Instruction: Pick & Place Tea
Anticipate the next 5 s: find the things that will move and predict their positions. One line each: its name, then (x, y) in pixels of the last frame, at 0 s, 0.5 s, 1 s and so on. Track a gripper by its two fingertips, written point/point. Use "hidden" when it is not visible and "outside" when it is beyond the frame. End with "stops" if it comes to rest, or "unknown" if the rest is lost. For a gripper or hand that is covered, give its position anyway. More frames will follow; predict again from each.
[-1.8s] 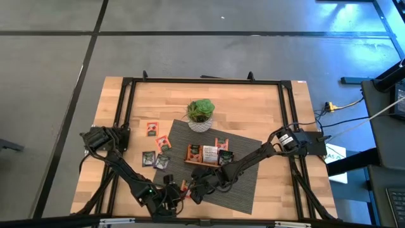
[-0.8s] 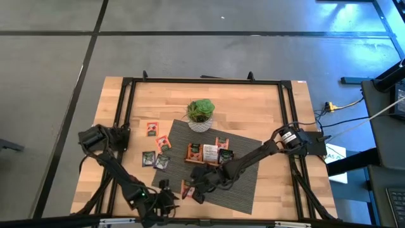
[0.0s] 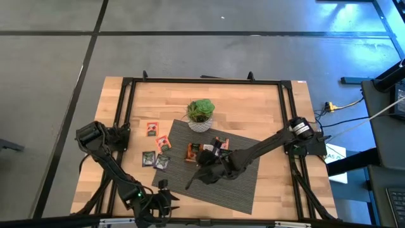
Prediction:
robot's left gripper: (180, 201)/(180, 207) (180, 201)/(179, 208) (180, 202)/(180, 208) (180, 202)/(179, 208) (176, 193)/(177, 199) (163, 165)/(166, 169) (164, 162)/(168, 165) (161, 165)/(165, 169) (166, 187)/(169, 191) (174, 200)/(176, 205) (174, 204)/(174, 210)
robot's right gripper: (196, 153)/(197, 153) (197, 154)/(197, 153) (197, 155)/(198, 154) (198, 157)/(198, 155) (198, 160)/(200, 155) (201, 174)/(203, 167) (202, 183)/(203, 177) (208, 192)/(209, 186) (207, 188)/(208, 182) (205, 186)/(207, 180) (197, 192)/(199, 186)

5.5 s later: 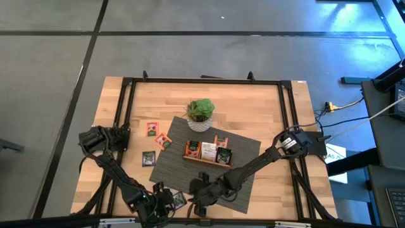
dark tea packet: (178, 201) (180, 199) (181, 198) (181, 199) (181, 203) (183, 201) (184, 202) (189, 196) (192, 191) hidden hidden
robot's left gripper: (172, 203)/(173, 209) (173, 202)/(174, 208) (178, 200)/(179, 206) (178, 203)/(179, 208) (178, 207)/(179, 212) (181, 201)/(183, 206) (182, 202)/(184, 207) (178, 210)/(179, 216) (180, 207)/(180, 214) (183, 203)/(184, 209) (183, 203)/(183, 209)
robot's right gripper: (188, 200)/(189, 194) (188, 202)/(190, 197) (187, 200)/(190, 196) (188, 199)/(191, 195) (190, 200)/(193, 195) (190, 201)/(193, 197) (194, 198)/(195, 197) (194, 195)/(194, 195) (208, 177)/(208, 177) (225, 159)/(225, 159) (230, 156)/(230, 156)

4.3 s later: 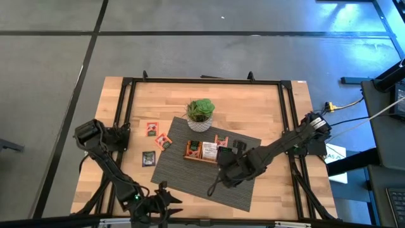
orange tea packet: (163, 142) (163, 142) (163, 142) (163, 142) (163, 142) (163, 142) (163, 143) (161, 144) (157, 147) stops
robot's left gripper: (182, 203)/(183, 210) (183, 203)/(184, 209) (183, 203)/(184, 209) (183, 202)/(184, 209) (184, 196)/(185, 202) (176, 184)/(178, 189) (174, 179)/(177, 183) (175, 185)/(178, 190) (176, 188)/(178, 193) (157, 165)/(160, 169) (149, 169)/(153, 172)
robot's right gripper: (226, 162)/(226, 162) (227, 157)/(227, 157) (229, 156)/(229, 156) (228, 156)/(229, 156) (226, 158)/(227, 153) (227, 180)/(228, 174) (230, 196)/(231, 190) (238, 185)/(240, 180) (239, 181)/(241, 175) (228, 184)/(230, 178) (221, 182)/(222, 176)

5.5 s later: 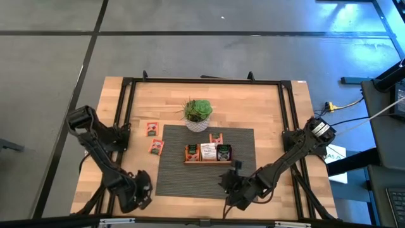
dark tea packet: hidden (143, 186) (150, 190) (156, 193) (158, 192) (159, 191) (159, 191) (159, 190) (160, 190) (160, 186) (183, 173)
robot's left gripper: (143, 192)/(146, 196) (141, 195)/(142, 200) (146, 194)/(145, 200) (151, 198)/(150, 204) (154, 196)/(153, 202) (155, 196)/(154, 201) (156, 196)/(154, 202) (156, 195)/(155, 201) (156, 195)/(155, 201) (155, 201)/(153, 207) (158, 199)/(157, 205)
robot's right gripper: (218, 183)/(219, 176) (203, 179)/(204, 173) (189, 178)/(190, 172) (176, 186)/(175, 177) (166, 192)/(168, 182) (167, 189)/(170, 182) (167, 187)/(170, 181) (165, 187)/(167, 182) (165, 185)/(166, 184) (164, 184)/(164, 184) (184, 166)/(184, 166)

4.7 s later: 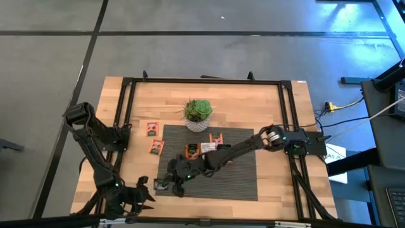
dark tea packet: (161, 184) (198, 165) (223, 153) stops
orange tea packet: (156, 147) (156, 147) (156, 147) (156, 147) (156, 147) (156, 147) (156, 147) (154, 163) (151, 182) (149, 198) (153, 198)
robot's left gripper: (155, 202)/(154, 209) (159, 196)/(158, 203) (160, 195)/(159, 202) (160, 195)/(159, 202) (165, 181)/(166, 186) (156, 155)/(159, 159) (151, 148)/(155, 151) (152, 152)/(156, 155) (148, 178)/(150, 182) (142, 196)/(141, 202) (146, 201)/(145, 207)
robot's right gripper: (165, 181)/(165, 181) (198, 159)/(198, 159) (226, 155)/(226, 155) (228, 154)/(228, 154) (225, 156)/(226, 153) (221, 158)/(222, 152) (218, 159)/(219, 152) (218, 159)/(219, 152) (212, 160)/(213, 154) (196, 180)/(195, 174) (189, 185)/(187, 178)

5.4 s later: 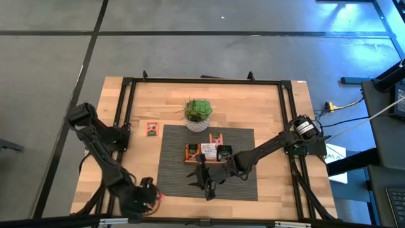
orange tea packet: (156, 198) (157, 197) (157, 197) (159, 196) (162, 195) (163, 194) (163, 193) (164, 192) (168, 190) (171, 188) (171, 189)
robot's left gripper: (154, 206)/(152, 212) (154, 202)/(153, 208) (152, 202)/(151, 208) (159, 199)/(162, 203) (164, 203)/(166, 207) (159, 194)/(158, 200) (161, 194)/(158, 199) (163, 197)/(162, 203) (169, 192)/(172, 196) (169, 194)/(167, 200) (169, 191)/(166, 196)

